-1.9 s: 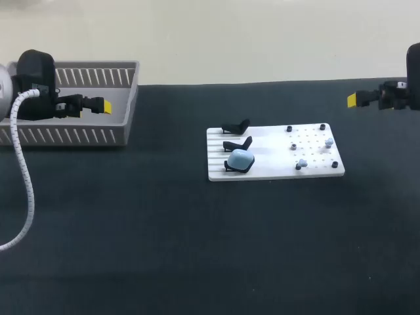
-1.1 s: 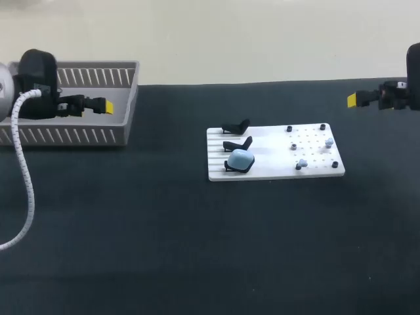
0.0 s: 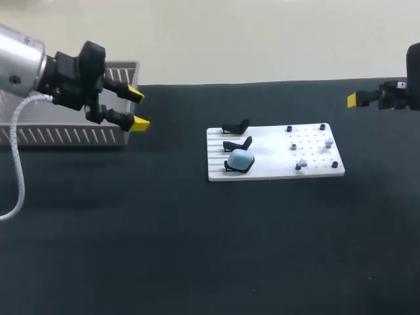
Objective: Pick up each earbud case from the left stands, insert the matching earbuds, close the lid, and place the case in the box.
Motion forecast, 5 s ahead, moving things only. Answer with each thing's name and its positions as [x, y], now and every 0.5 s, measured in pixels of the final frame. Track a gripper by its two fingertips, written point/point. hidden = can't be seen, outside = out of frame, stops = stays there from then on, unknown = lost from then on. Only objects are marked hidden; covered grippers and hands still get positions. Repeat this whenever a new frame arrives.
robot's left gripper: [141, 101]/[146, 127] [147, 100]/[149, 125] [173, 109]/[170, 139] [188, 126]/[185, 157] [202, 143]/[200, 174] [213, 145]/[210, 172] [222, 147]/[219, 173] [224, 154]/[222, 177] [228, 153]/[226, 171] [234, 155]/[231, 173] [236, 157]/[234, 173]

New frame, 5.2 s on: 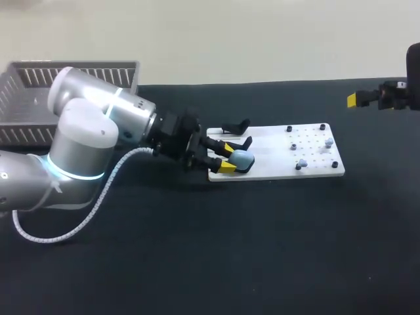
light blue earbud case: [240, 159] [240, 159] [242, 161] [242, 156] [238, 130] [243, 130] stops
robot's left gripper: [236, 158]/[234, 171] [238, 156]/[236, 173] [239, 159]/[238, 169] [241, 155]/[239, 164] [237, 128]/[235, 139] [242, 128]/[241, 139] stops
robot's right gripper: [350, 104]/[379, 106] [350, 104]/[379, 106] [350, 104]/[379, 106] [350, 104]/[379, 106] [350, 104]/[379, 106] [350, 104]/[379, 106] [350, 104]/[379, 106] [335, 128]/[362, 124] [300, 159]/[326, 147] [261, 155]/[290, 146] [246, 145]/[276, 139]

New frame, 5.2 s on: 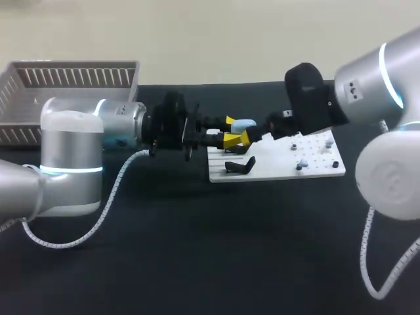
robot's right gripper: [244, 141]/[274, 137] [241, 138]/[271, 135] [243, 134]/[273, 132] [252, 123]/[282, 115] [291, 129]/[323, 115] [316, 138]/[350, 121] [324, 144]/[350, 134] [327, 145]/[343, 140] [326, 146]/[341, 143] [325, 145]/[339, 143] [328, 145]/[336, 144]

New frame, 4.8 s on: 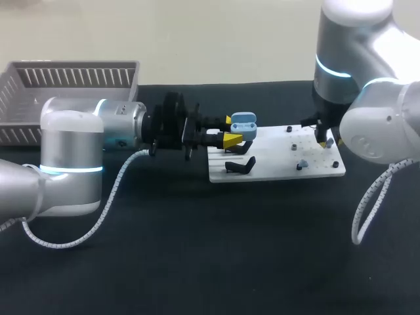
light blue earbud: [329, 142] [330, 140] [320, 135] [319, 136] [310, 136] [298, 133] [298, 131] [296, 131] [282, 130] [260, 124] hidden
robot's right gripper: [326, 145]/[338, 143] [327, 144]/[334, 142] [317, 138]/[325, 136] [317, 140]/[326, 139] [307, 137]/[315, 137] [295, 134]/[304, 136] [295, 132]/[303, 134] [295, 133]/[303, 134] [286, 131]/[295, 133] [259, 127]/[268, 130] [247, 121]/[255, 124]

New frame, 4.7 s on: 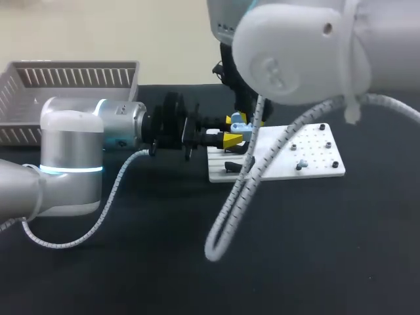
robot's right gripper: [252, 124]/[260, 127] [244, 121]/[251, 125] [243, 123]/[250, 126] [243, 122]/[250, 125] [246, 121]/[253, 124] [246, 123]/[253, 126] [237, 118]/[265, 128] [266, 127]/[304, 136] [291, 141]/[326, 152] [295, 150]/[329, 159] [301, 161]/[319, 165]

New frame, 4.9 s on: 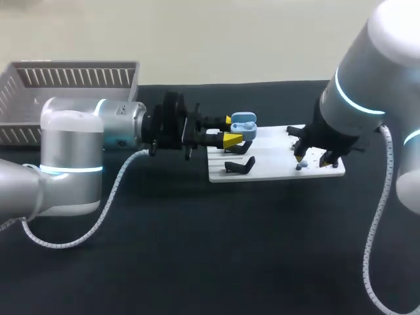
light blue earbud: [303, 163] [303, 163] [303, 163] [303, 163] [303, 163] [302, 159] [298, 148] [275, 138] [257, 128] [253, 124] [248, 122]
robot's right gripper: [302, 160]/[321, 164] [301, 164]/[316, 168] [298, 165]/[311, 169] [298, 163]/[310, 167] [300, 165]/[308, 168] [301, 160]/[309, 162] [298, 149]/[307, 150] [271, 138]/[280, 137] [249, 128]/[257, 126] [246, 126]/[254, 124] [244, 124]/[252, 122]

